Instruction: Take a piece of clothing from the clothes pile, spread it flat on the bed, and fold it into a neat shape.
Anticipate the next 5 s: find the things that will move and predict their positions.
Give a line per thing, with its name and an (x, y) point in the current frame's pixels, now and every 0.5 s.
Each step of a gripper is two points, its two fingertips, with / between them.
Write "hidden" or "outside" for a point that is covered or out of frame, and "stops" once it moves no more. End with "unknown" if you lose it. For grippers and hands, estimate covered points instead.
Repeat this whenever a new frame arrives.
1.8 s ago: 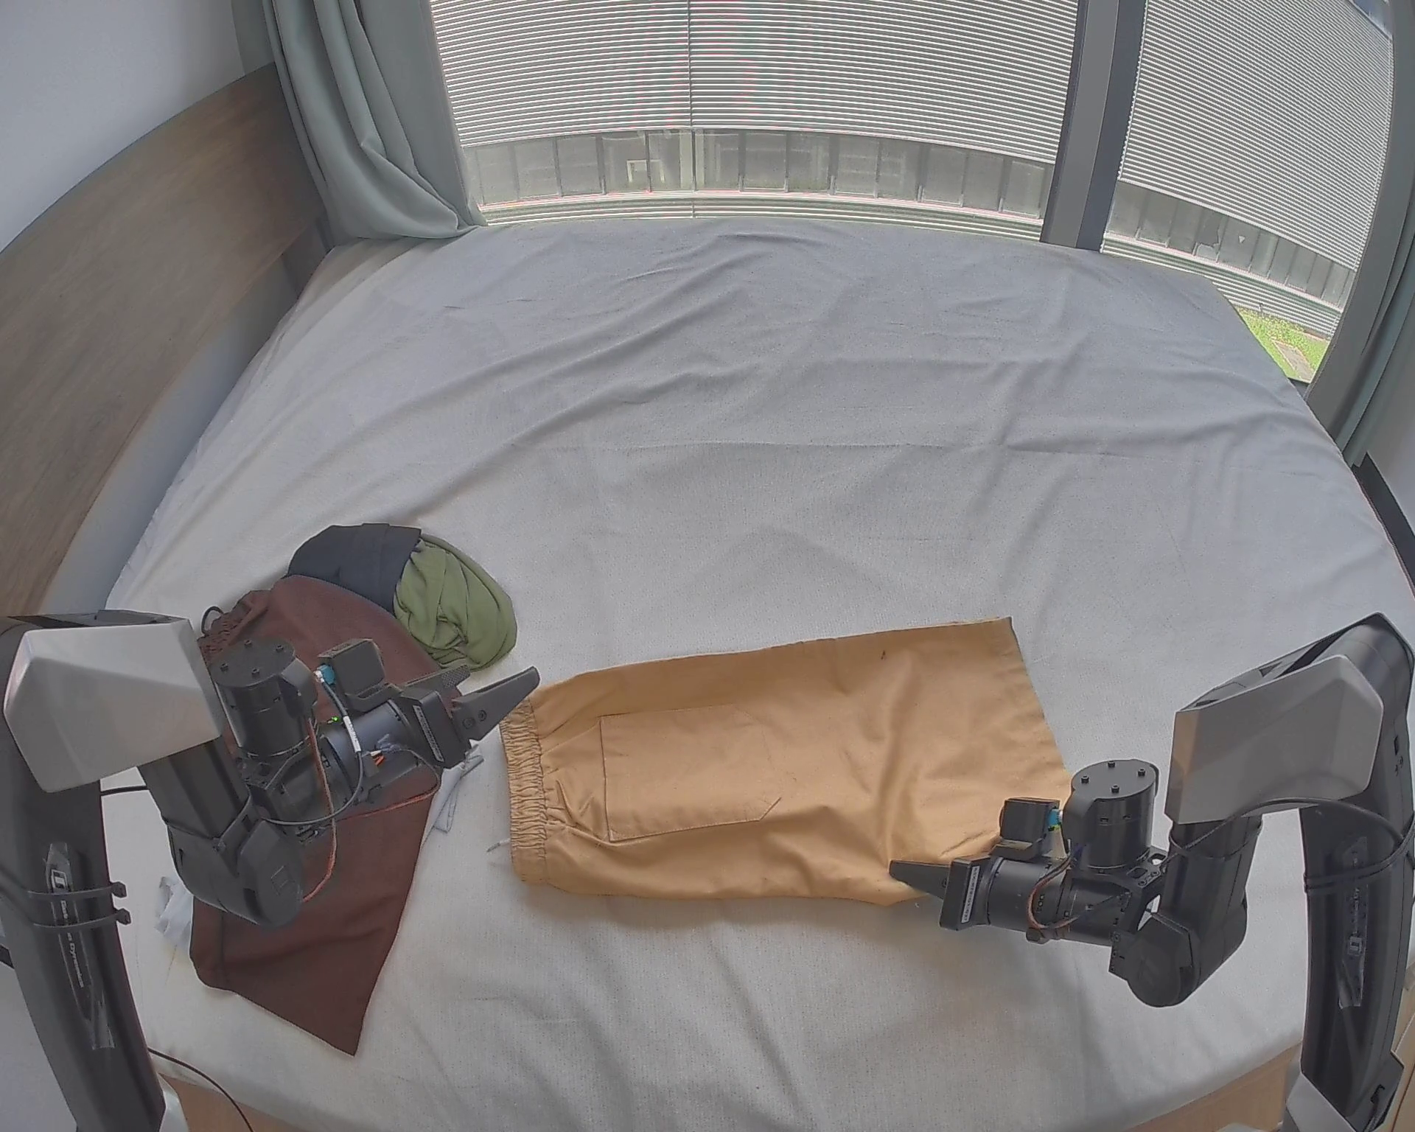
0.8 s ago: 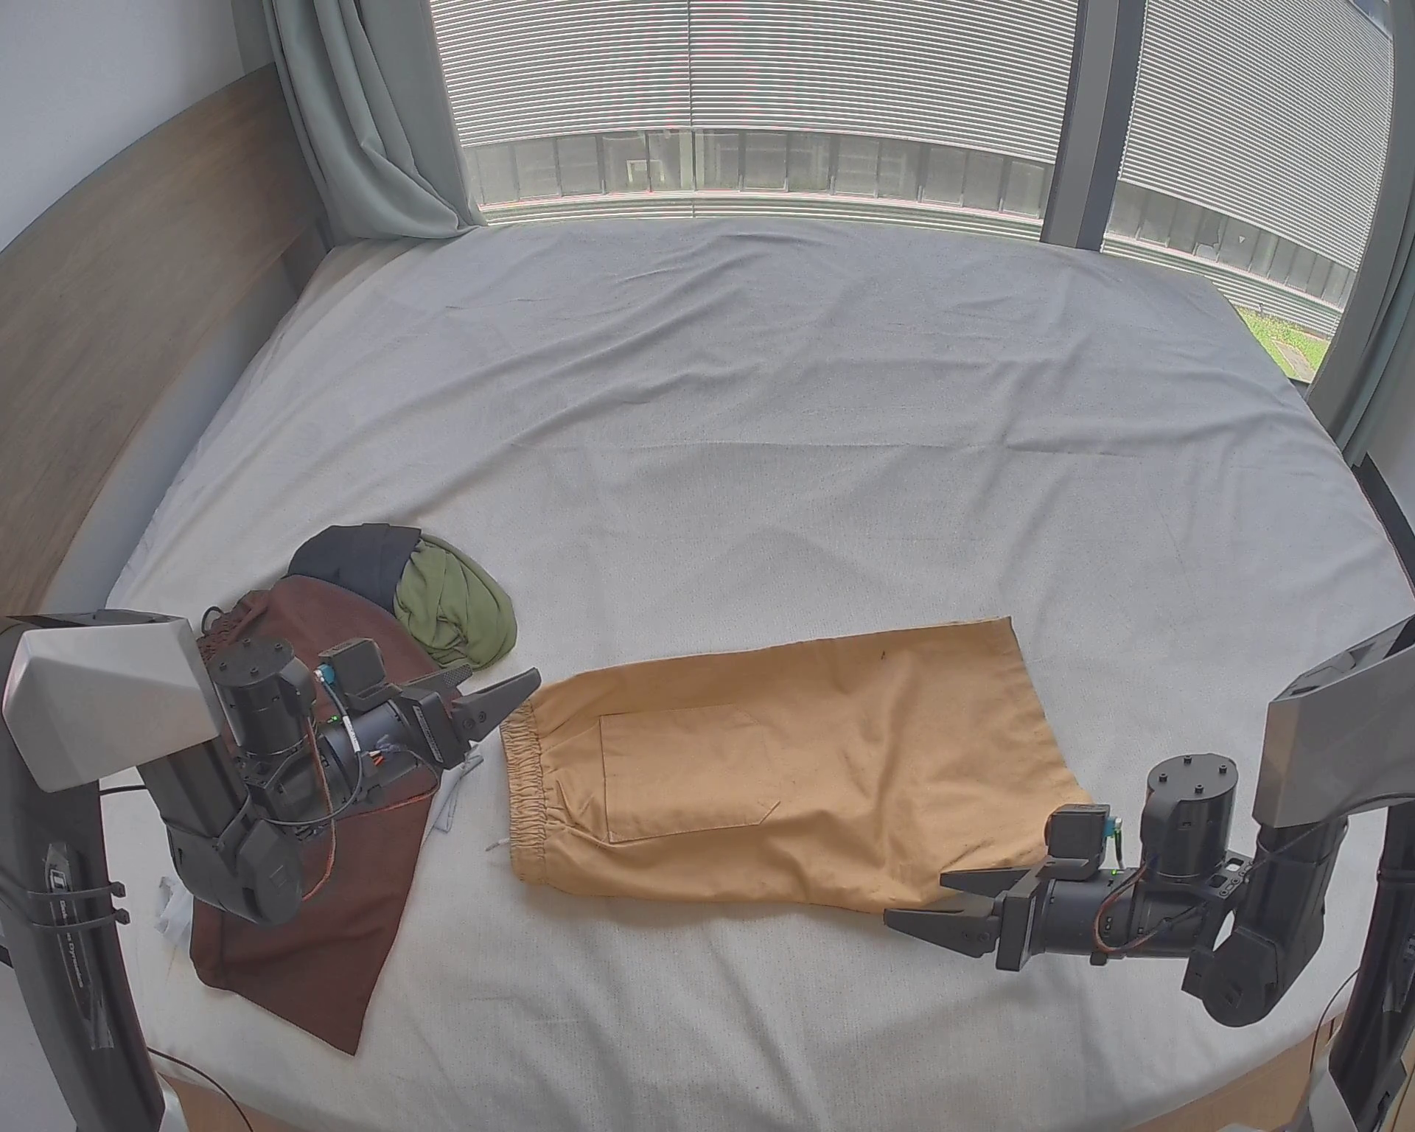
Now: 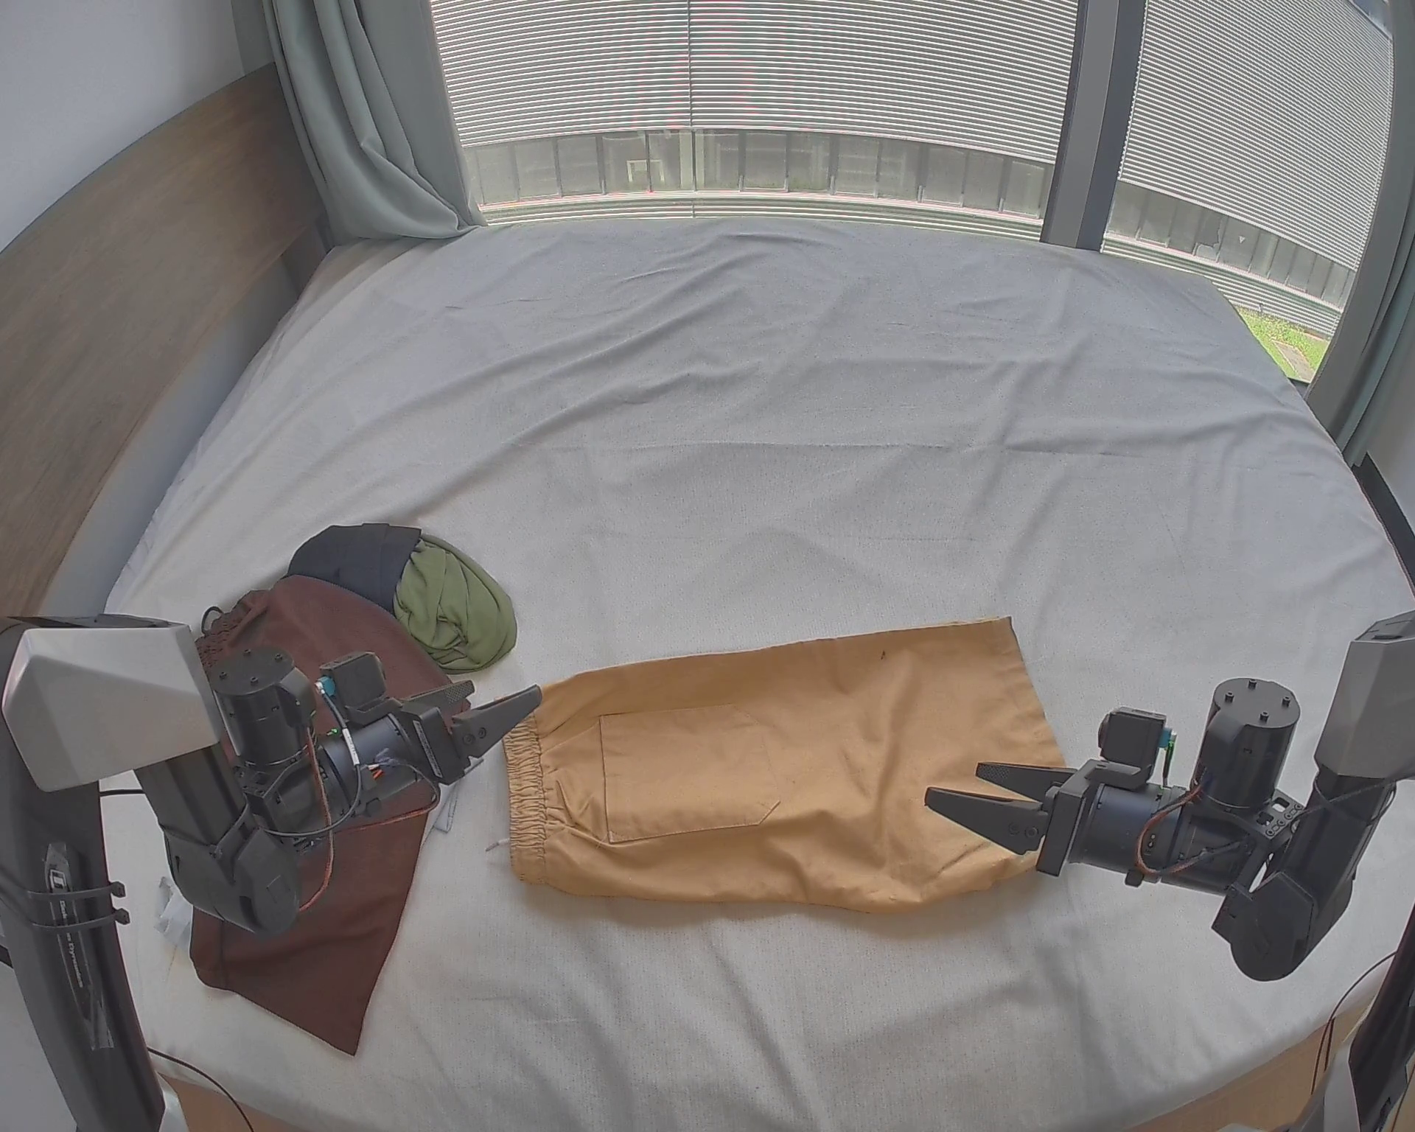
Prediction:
tan shorts: (805, 772) (805, 772) (805, 772) (805, 772) (805, 772) (805, 772) (805, 772) (805, 772) (800, 767) (799, 765) (776, 767)
robot's left gripper: (473, 688)/(538, 697) (477, 709)/(541, 718) (488, 750)/(551, 759) (507, 784)/(570, 792) (529, 809)/(588, 804) (541, 810)/(599, 786) (558, 805)/(589, 792) (566, 799)/(573, 796) (558, 786)/(565, 783) (554, 783)/(561, 780) (545, 768)/(552, 765)
robot's right gripper: (930, 792)/(980, 765) (928, 794)/(978, 768) (919, 808)/(971, 782) (915, 816)/(967, 790) (911, 820)/(964, 795) (906, 824)/(959, 798) (905, 825)/(959, 799) (903, 832)/(958, 806) (910, 858)/(966, 837) (909, 874)/(965, 853) (912, 847)/(968, 824)

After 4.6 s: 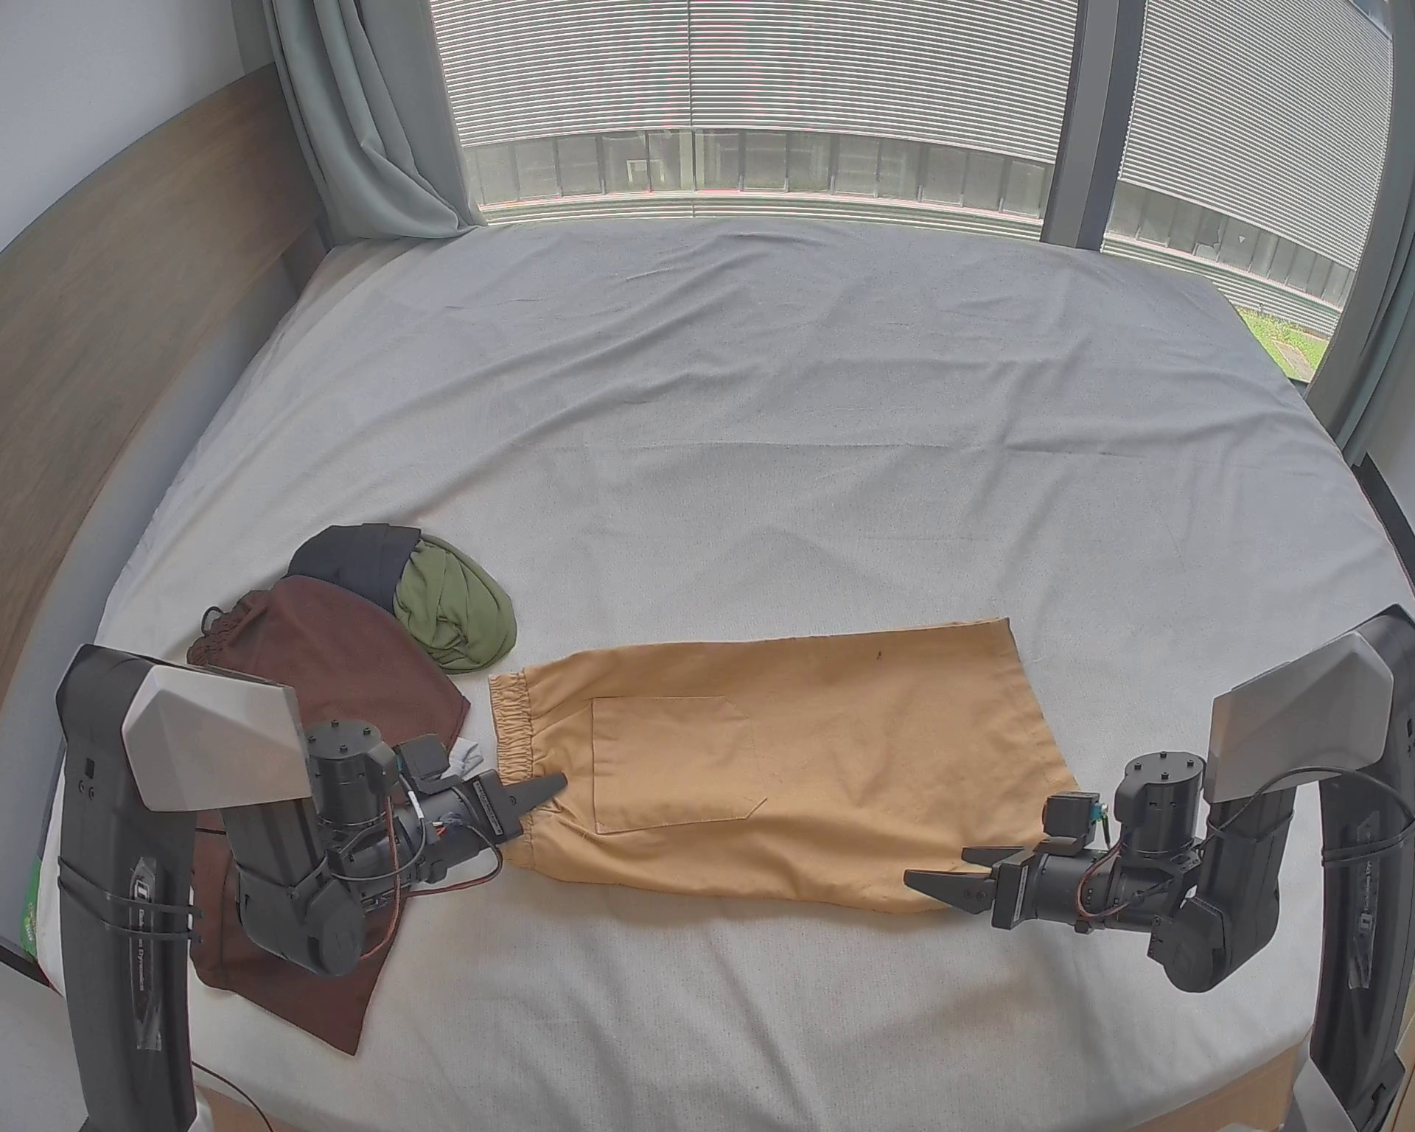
tan shorts: (798, 765) (771, 768) (744, 770) (713, 770) (685, 769) (679, 769) (695, 771) (718, 773) (737, 770) (760, 775) (784, 780)
robot's left gripper: (555, 783)/(562, 780) (539, 763)/(545, 760) (506, 759)/(511, 757) (459, 735)/(463, 733) (427, 719)/(430, 716) (427, 720)/(430, 717) (461, 719)/(464, 717) (516, 705)/(521, 702) (575, 688)/(580, 686) (638, 687)/(644, 685) (715, 691)/(722, 689)
robot's right gripper: (908, 873)/(964, 851) (913, 843)/(969, 820) (913, 836)/(969, 812) (915, 832)/(970, 807) (915, 830)/(971, 806) (914, 830)/(970, 805) (914, 827)/(970, 802) (920, 815)/(975, 790) (921, 808)/(976, 783) (926, 796)/(981, 772) (930, 773)/(984, 750)

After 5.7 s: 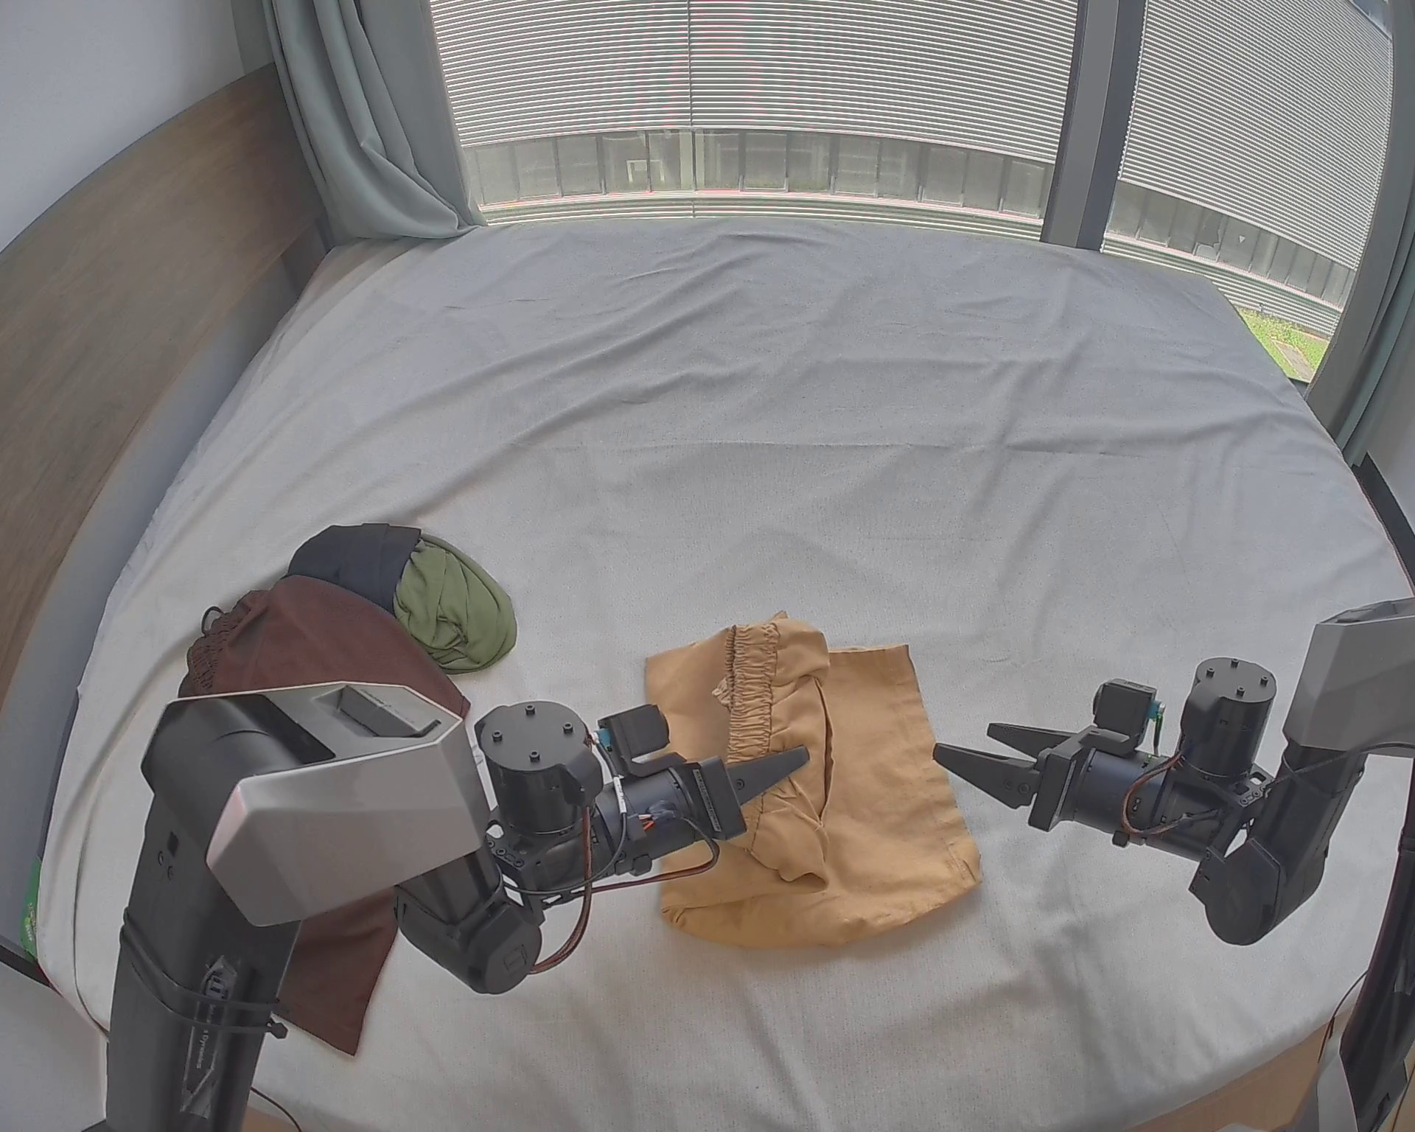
robot's left gripper: (796, 756)/(803, 755) (786, 762)/(813, 759) (747, 728)/(811, 716) (682, 703)/(746, 693) (591, 715)/(657, 730) (535, 712)/(606, 748) (527, 713)/(598, 749) stops
robot's right gripper: (938, 747)/(991, 726) (937, 746)/(990, 724) (932, 751)/(985, 729) (896, 781)/(950, 755) (870, 816)/(927, 788) (858, 840)/(917, 811) (855, 881)/(917, 850) (848, 848)/(909, 822) (851, 718)/(915, 713) (856, 727)/(921, 725) (868, 745)/(932, 733)

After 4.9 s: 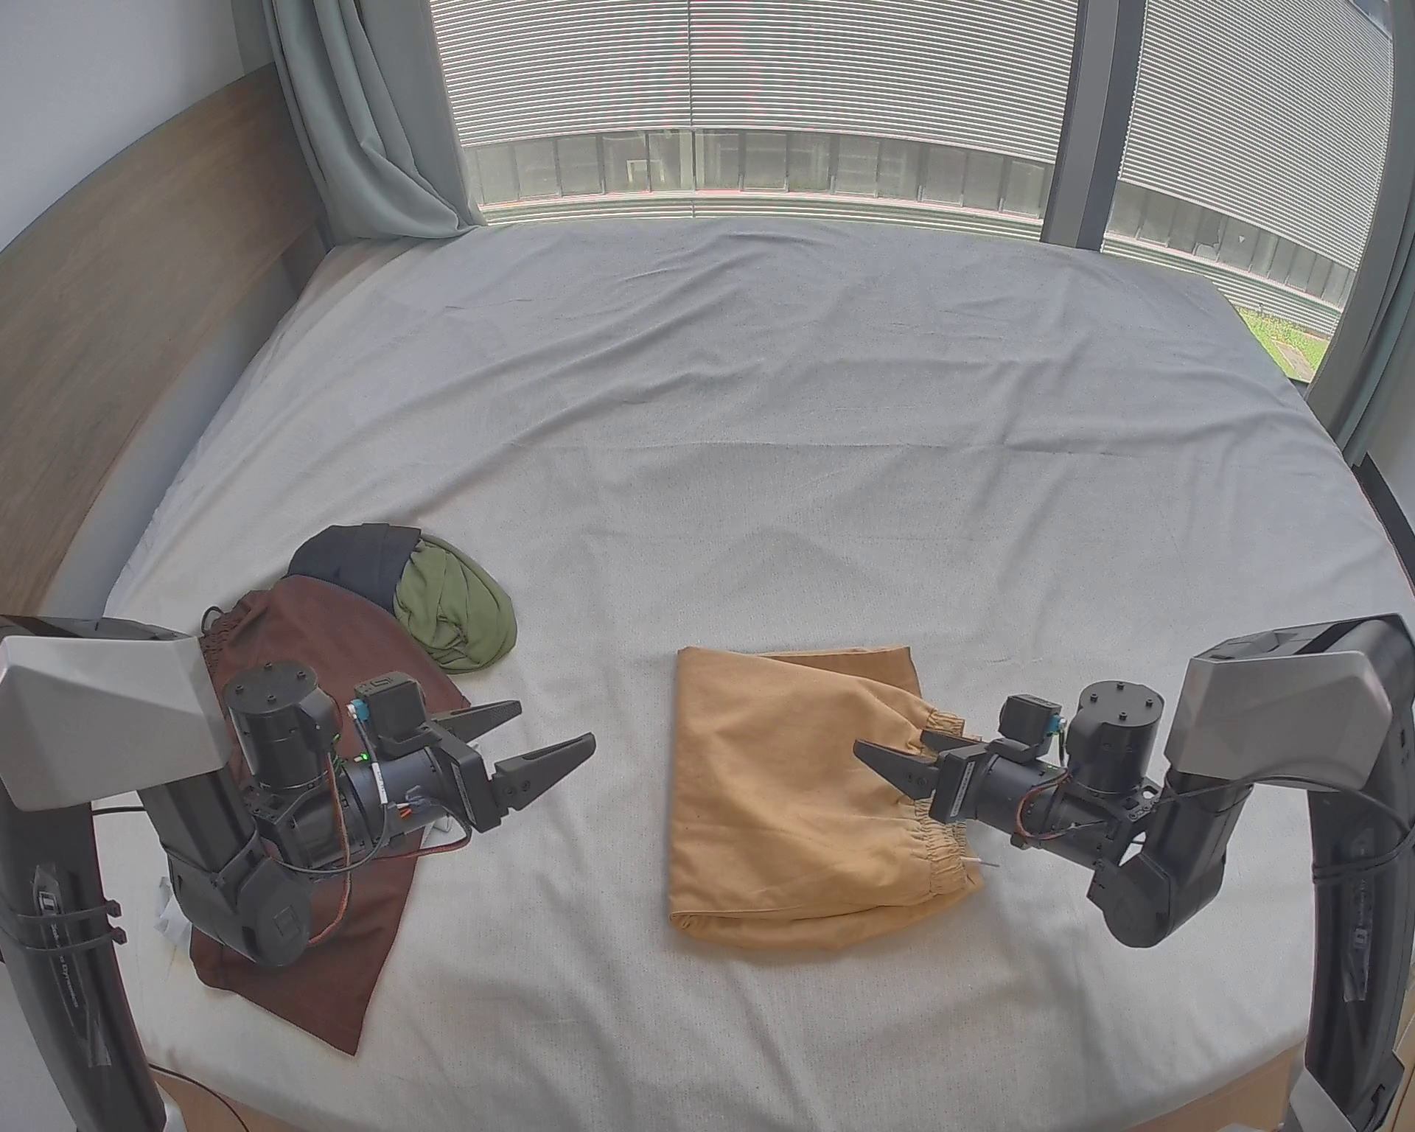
tan shorts: (814, 800) (814, 800) (814, 800) (814, 800) (813, 799) (810, 795) (807, 791) (803, 783) (796, 765) (788, 746) (789, 697)
robot's left gripper: (520, 709)/(590, 744) (520, 710)/(590, 744) (519, 709)/(590, 744) (519, 709)/(589, 743) (519, 707)/(589, 742) (519, 707)/(589, 742) (516, 706)/(587, 742) (511, 704)/(577, 780) (512, 709)/(573, 794) stops
robot's right gripper: (859, 741)/(923, 733) (918, 816)/(982, 787) (915, 871)/(979, 846) (887, 857)/(946, 857) (862, 858)/(921, 859) (890, 861)/(900, 861) (878, 858)/(888, 857) (863, 806)/(874, 804) (850, 781)/(859, 779) (850, 738)/(858, 734) (855, 656)/(860, 654)

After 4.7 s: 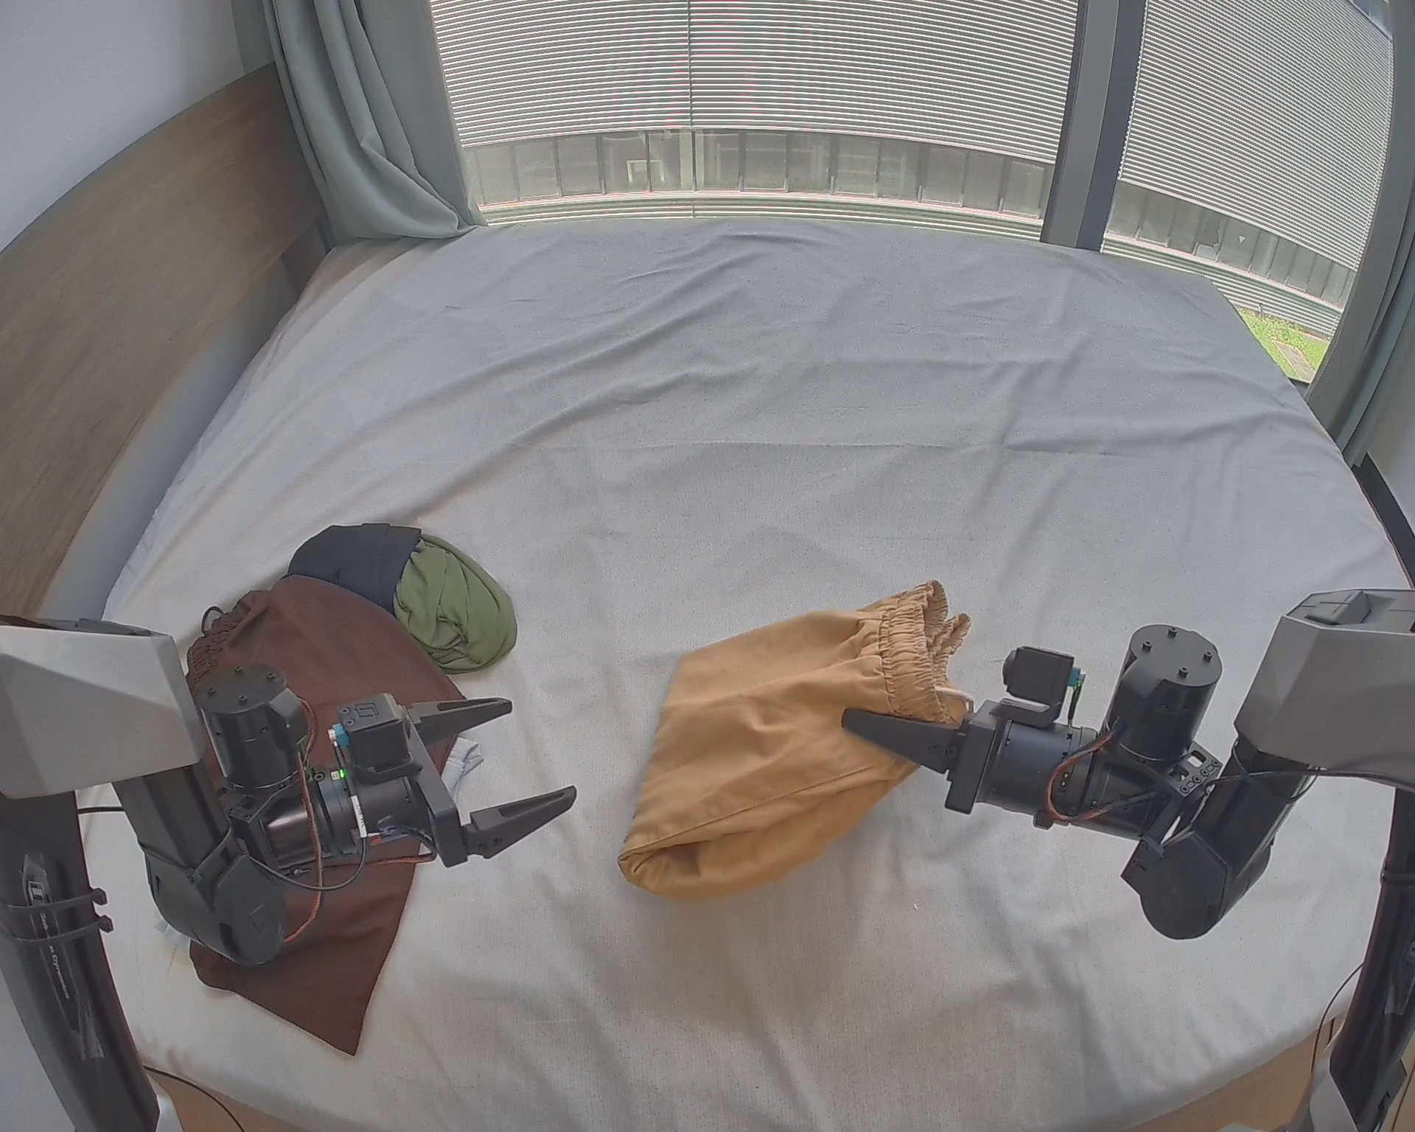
tan shorts: (785, 738) (792, 670) (797, 607) (790, 567) (787, 519) (788, 496) (788, 594) (798, 627) (798, 631) stops
robot's right gripper: (848, 713)/(855, 710) (858, 611)/(864, 610) (860, 545)/(865, 545) (847, 505)/(852, 506) (833, 466)/(838, 468) (840, 434)/(845, 437) (845, 582)/(851, 585) (854, 662)/(860, 664) (853, 683)/(859, 685) (843, 692)/(876, 703) (862, 772)/(904, 778)

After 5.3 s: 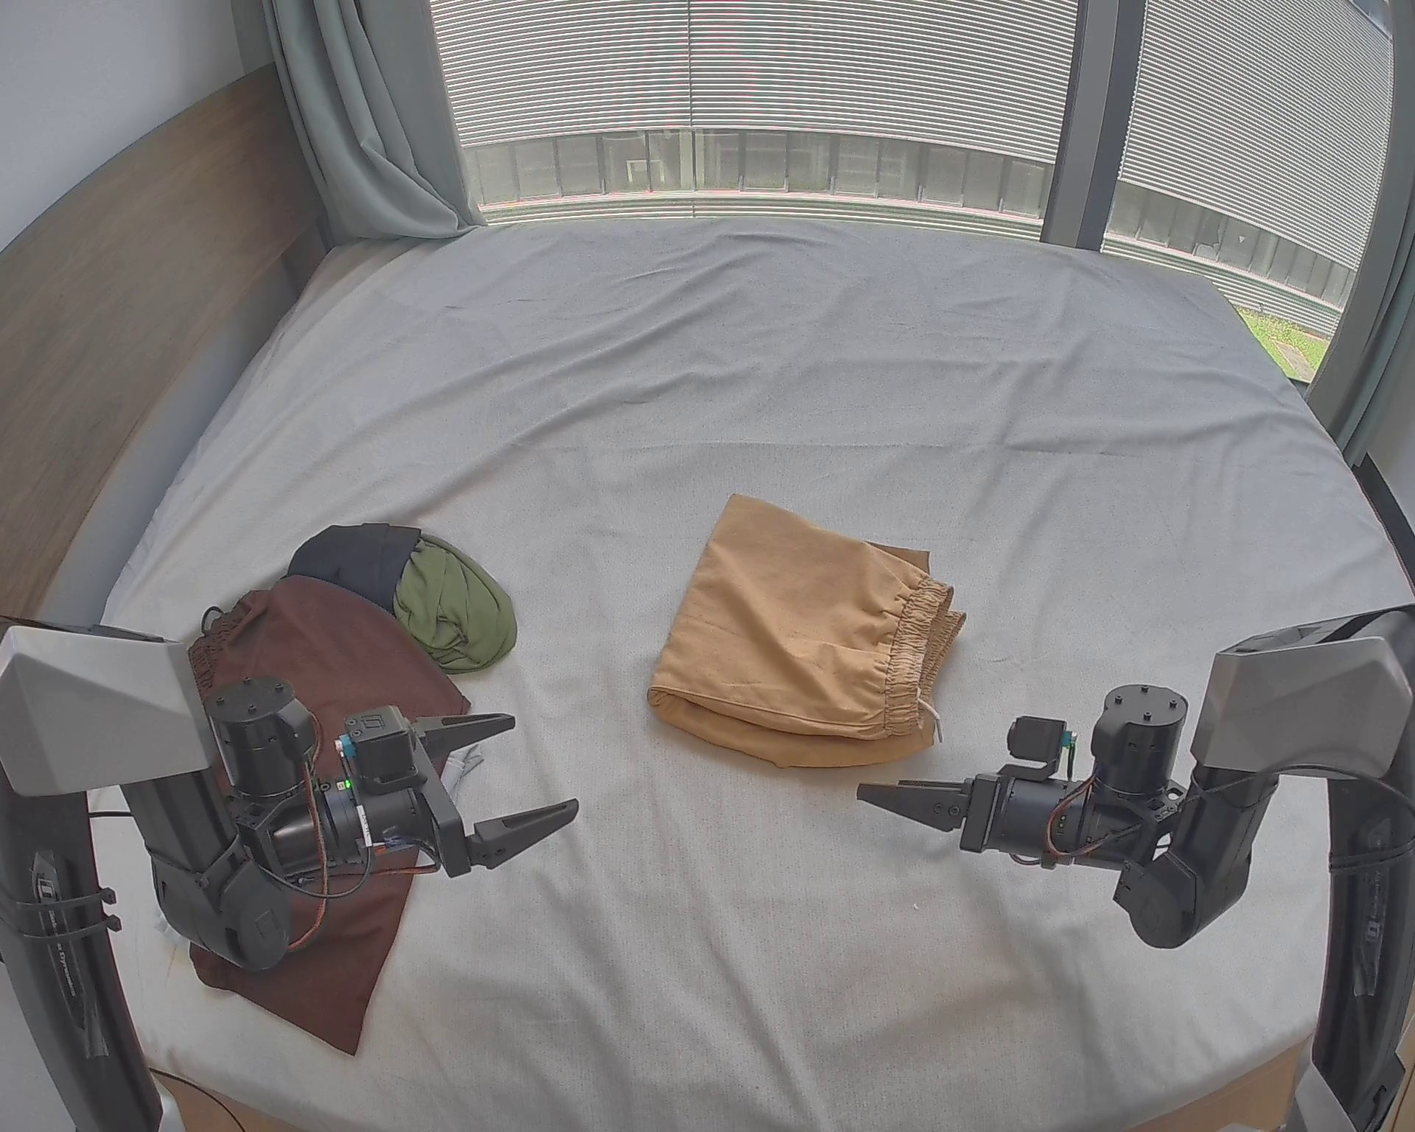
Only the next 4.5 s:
robot's left gripper: (514, 725)/(574, 807) (512, 724)/(572, 805) (513, 726)/(573, 807) (515, 729)/(574, 810) (525, 706)/(586, 796) (562, 706)/(627, 830) (473, 716)/(550, 873) (340, 680)/(430, 840) (245, 689)/(332, 841) (143, 795)/(229, 942)
robot's right gripper: (863, 786)/(902, 782) (857, 624)/(881, 640) (845, 631)/(873, 653) (843, 671)/(872, 690) (868, 642)/(898, 653) (914, 727)/(981, 663) (1022, 724)/(1094, 647) (1189, 692)/(1249, 594) (1295, 836)/(1346, 716) (1366, 943)/outside

